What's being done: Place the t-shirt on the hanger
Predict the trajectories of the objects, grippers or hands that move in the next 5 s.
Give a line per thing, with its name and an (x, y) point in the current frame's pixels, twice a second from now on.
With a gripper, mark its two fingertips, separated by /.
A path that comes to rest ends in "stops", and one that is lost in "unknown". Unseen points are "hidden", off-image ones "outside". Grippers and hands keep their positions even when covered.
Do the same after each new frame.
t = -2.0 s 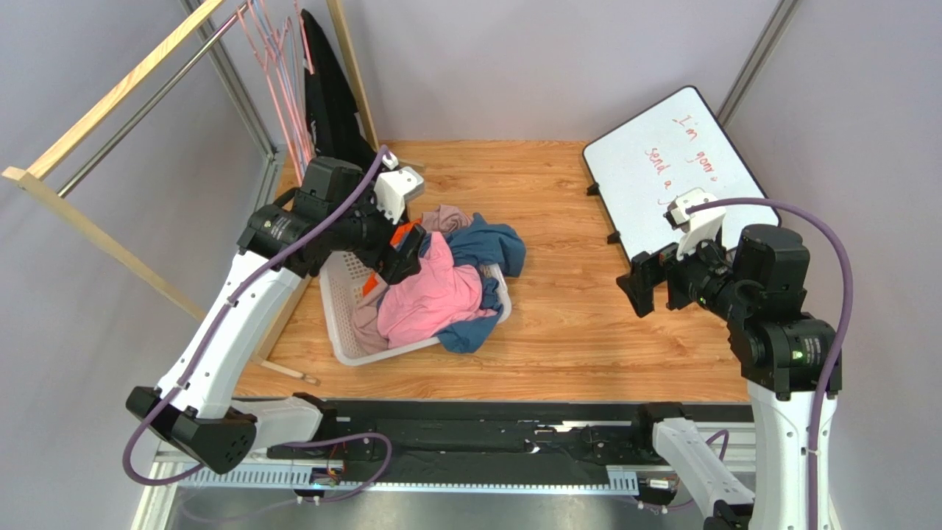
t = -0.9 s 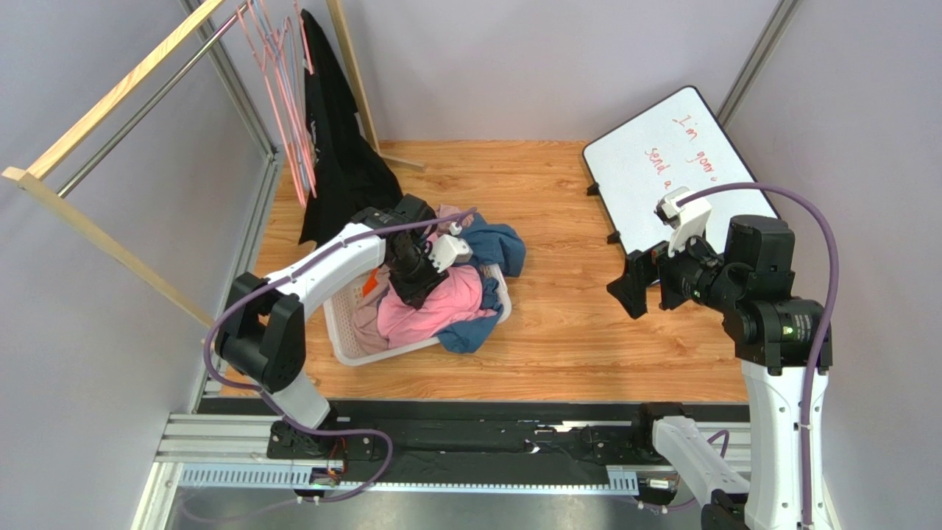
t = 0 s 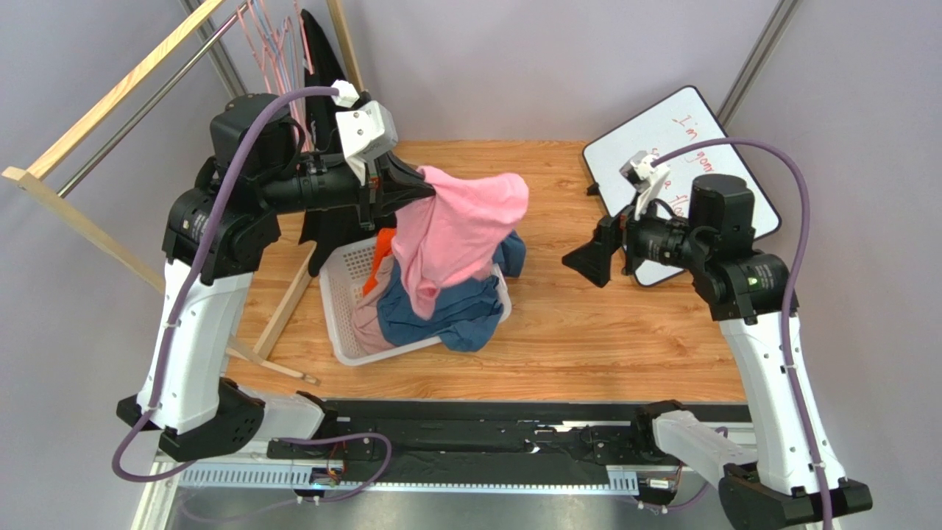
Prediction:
pink t-shirt: (452, 231) (481, 279) (519, 263) (532, 218) (558, 204) (580, 214) (584, 284) (572, 308) (574, 298) (581, 284) (583, 280)
robot's left gripper: (439, 189)/(439, 189) (464, 224)/(464, 224) (428, 252)/(441, 287) (479, 290)/(487, 335) (563, 295)/(554, 336) (548, 239)/(544, 263) (392, 208)/(392, 208) (469, 296)/(475, 344) (522, 289)/(536, 332) (529, 298)/(544, 335) (552, 302)/(567, 342)
robot's right gripper: (562, 259)/(592, 233) (515, 230)/(515, 230) (545, 171)/(545, 171) (567, 113)/(567, 113) (595, 94)/(595, 94) (634, 96)/(634, 96) (624, 156)/(624, 156) (587, 191)/(587, 191) (612, 174)/(612, 174) (633, 155)/(633, 155) (635, 149)/(635, 149)

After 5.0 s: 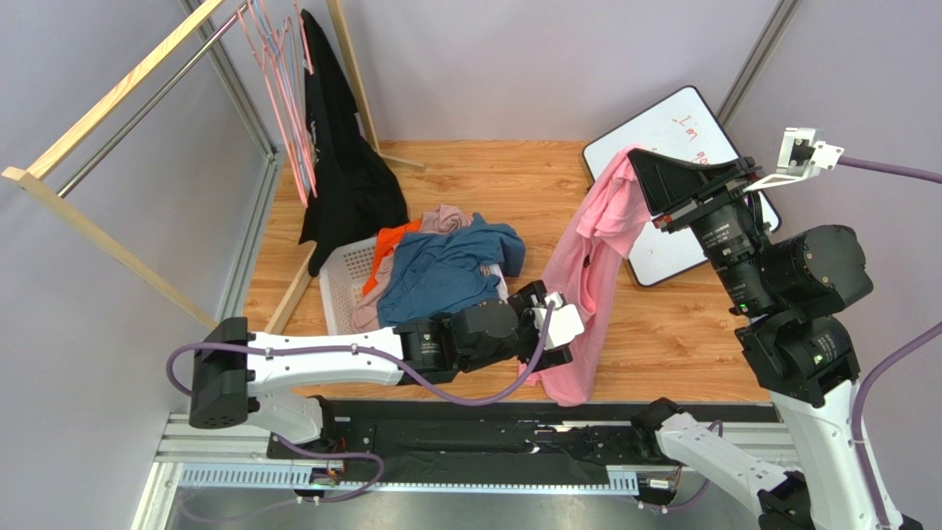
pink t-shirt: (583, 280) (586, 286) (550, 330) (521, 346) (521, 346) (519, 343) (506, 336) (481, 329) (474, 339) stops
robot's left gripper: (553, 302)/(569, 342) (552, 302)/(552, 302) (452, 307)/(452, 307) (440, 319)/(440, 319) (442, 316)/(442, 316) (441, 318)/(441, 318) (426, 260)/(426, 260) (374, 250)/(374, 250) (387, 294)/(387, 294) (384, 233)/(402, 262) (254, 102)/(272, 102)
robot's right gripper: (635, 149)/(635, 149) (650, 163)/(650, 163) (611, 264)/(611, 264) (568, 319)/(590, 293) (545, 350)/(545, 331) (535, 329)/(535, 327) (586, 248)/(586, 248) (564, 233)/(564, 233) (533, 290)/(533, 290) (532, 294)/(553, 254) (558, 260)/(593, 218)

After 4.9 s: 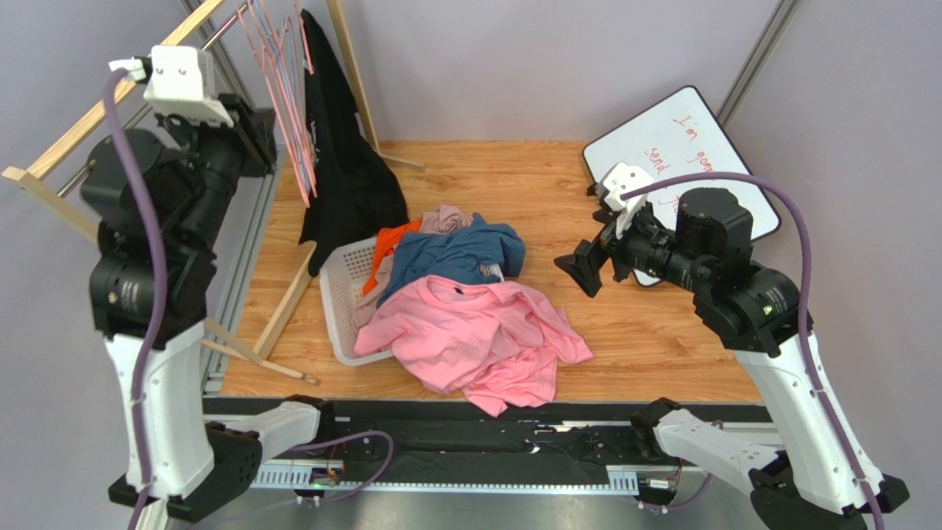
pink wire hanger: (283, 106) (283, 106) (283, 106) (263, 100) (201, 97) (194, 117) (252, 222) (267, 255) (270, 269) (273, 273) (417, 270)
robot's left gripper: (256, 106)/(275, 107) (277, 120)/(288, 118) (274, 114)/(282, 112) (260, 104)/(260, 104) (224, 114)/(224, 114) (225, 150)/(225, 150) (270, 237)/(270, 237) (280, 270)/(280, 270) (284, 276)/(284, 276) (278, 277)/(316, 289) (334, 292)/(364, 336)
robot's right gripper: (558, 259)/(592, 217) (563, 270)/(599, 230) (563, 274)/(598, 233) (563, 274)/(598, 234) (560, 275)/(594, 235) (545, 267)/(576, 228) (454, 194)/(481, 174) (282, 241)/(315, 212) (255, 243)/(278, 226) (284, 239)/(284, 239) (452, 236)/(452, 236)

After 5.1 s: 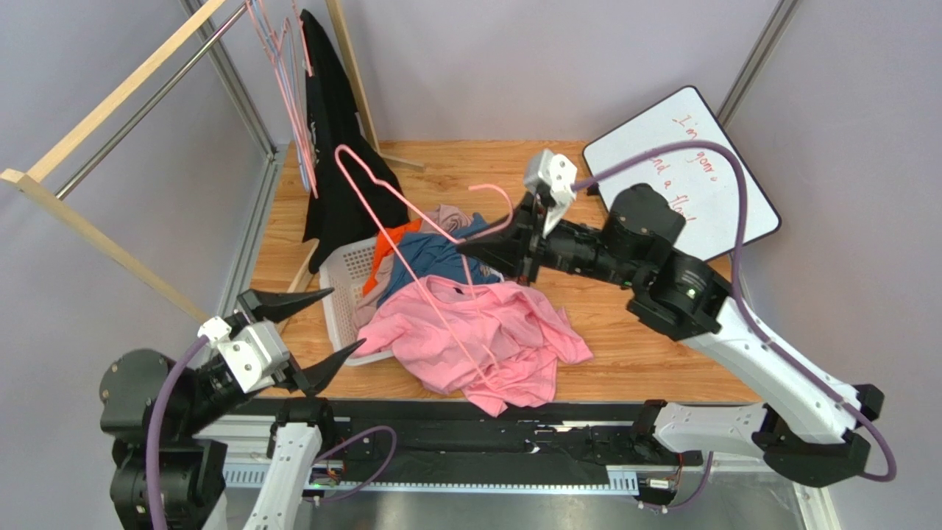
pink wire hanger: (433, 269) (474, 317) (487, 328) (492, 318) (491, 311) (522, 297) (532, 292) (525, 287) (519, 280) (513, 274) (489, 275)
robot's left gripper: (336, 289)/(365, 333) (381, 281)/(384, 330) (436, 299)/(430, 334) (445, 326)/(445, 326) (450, 321)/(450, 321) (400, 274)/(412, 297) (410, 281)/(422, 295) (421, 279)/(429, 288) (425, 270)/(425, 270) (426, 271)/(426, 271) (447, 268)/(447, 268)
robot's right gripper: (457, 243)/(457, 243) (499, 320)/(499, 320) (501, 334)/(501, 334) (512, 355)/(504, 308) (490, 325)/(489, 311) (517, 282)/(517, 282) (523, 281)/(523, 281) (516, 279)/(516, 279) (509, 270)/(509, 270) (504, 264)/(504, 264) (480, 261)/(480, 261)

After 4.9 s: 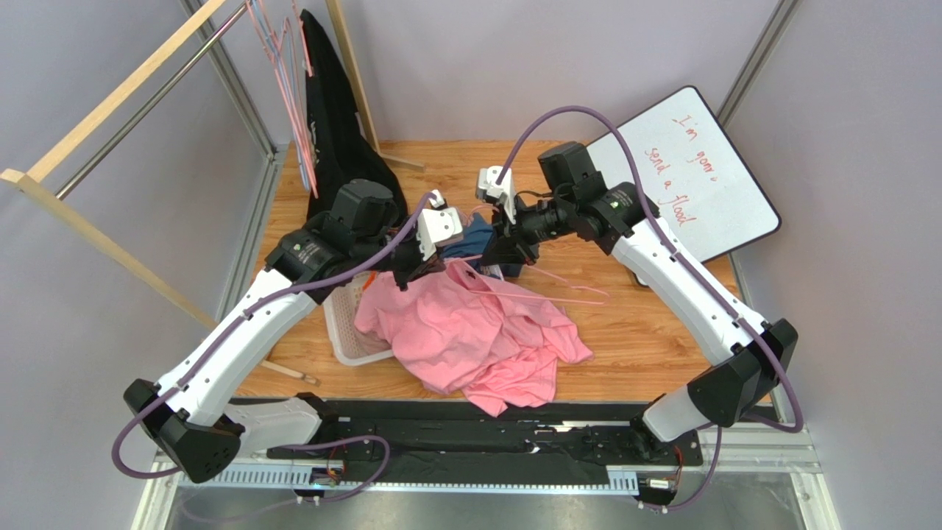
pink t-shirt: (471, 330) (459, 333) (460, 338) (464, 340) (462, 332) (465, 327) (465, 325) (465, 322) (465, 321) (465, 321) (478, 307)
pink wire hanger: (492, 274) (464, 287) (455, 291) (456, 292) (453, 263) (451, 254) (446, 248) (440, 253) (432, 274) (434, 277) (475, 254)
robot's left gripper: (446, 269)/(446, 269) (422, 259)/(428, 281) (418, 269)/(420, 292) (446, 291)/(446, 291) (439, 273)/(439, 273) (435, 266)/(435, 266) (435, 264)/(435, 264) (426, 273)/(426, 273) (411, 286)/(411, 286) (420, 281)/(420, 281) (464, 247)/(464, 247)
robot's right gripper: (482, 260)/(482, 260) (453, 271)/(453, 271) (448, 278)/(448, 277) (447, 285)/(447, 270) (547, 257)/(582, 228) (544, 293)/(570, 281) (485, 300)/(513, 279) (513, 270)/(514, 269) (544, 256)/(544, 256) (542, 250)/(542, 250) (552, 257)/(552, 257)

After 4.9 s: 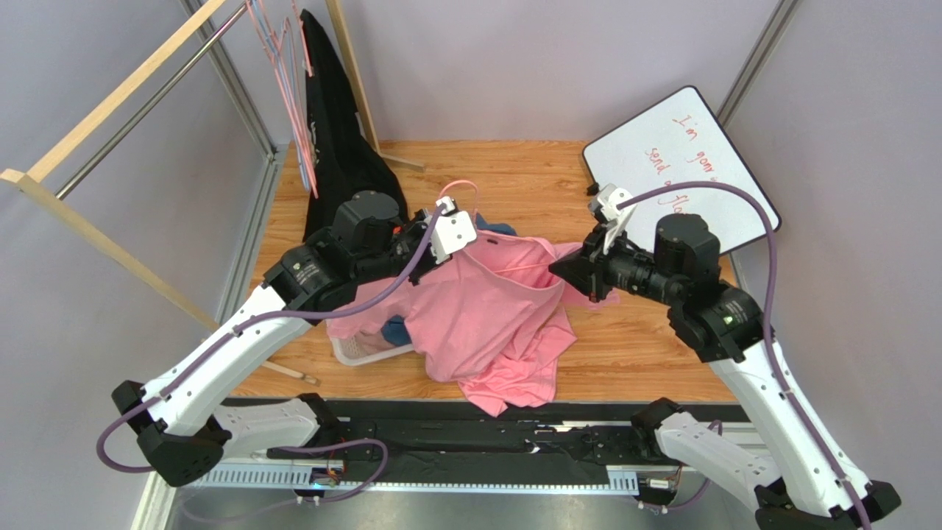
pink t-shirt: (471, 308) (500, 303) (505, 309) (505, 315) (525, 307) (509, 281) (500, 286) stops
pink wire hanger: (471, 255) (489, 252) (496, 264) (500, 274) (534, 255) (508, 197) (498, 192) stops
robot's left gripper: (456, 248)/(456, 248) (475, 243)/(475, 243) (490, 249)/(490, 249) (480, 260)/(480, 260) (418, 241)/(427, 263) (462, 212)/(473, 231) (523, 256)/(535, 269) (529, 257)/(545, 261) (493, 240)/(513, 243) (506, 241)/(523, 245) (494, 254)/(512, 268)
robot's right gripper: (551, 266)/(551, 266) (562, 258)/(584, 207) (523, 274)/(528, 233) (517, 258)/(517, 258) (554, 247)/(554, 247) (518, 195)/(518, 195) (496, 192)/(496, 192) stops

